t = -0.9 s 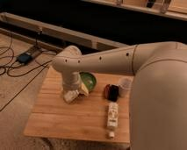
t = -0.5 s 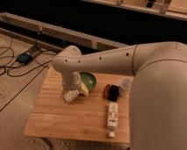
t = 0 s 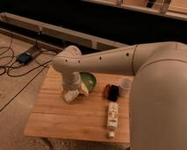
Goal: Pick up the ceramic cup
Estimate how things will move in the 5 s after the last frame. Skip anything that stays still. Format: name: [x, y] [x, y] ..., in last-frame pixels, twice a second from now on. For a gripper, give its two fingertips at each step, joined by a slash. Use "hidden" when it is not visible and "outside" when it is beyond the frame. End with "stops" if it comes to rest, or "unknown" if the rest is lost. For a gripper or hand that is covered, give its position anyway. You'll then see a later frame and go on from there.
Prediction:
robot's right gripper: [64, 99]/[86, 96] [64, 99]/[86, 96] [64, 99]/[86, 96] [64, 99]/[86, 96] [64, 99]/[86, 96] [67, 98]/[89, 96] [85, 90]/[106, 89] [107, 85]/[127, 86] [114, 83]/[133, 84] [117, 85]/[130, 85] [122, 85]/[125, 85]

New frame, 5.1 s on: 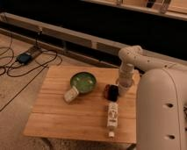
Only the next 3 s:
translucent white cup: [124, 86] [116, 81] [112, 80] [109, 78] stops
black and red block: [111, 93] [106, 92] [105, 93] [103, 93] stops
robot's right gripper: [122, 85]/[124, 85] [115, 80]/[116, 80] [111, 79]/[112, 79] [107, 77]/[109, 77] [108, 73]/[110, 73] [108, 74]/[109, 74] [107, 74]/[109, 74]

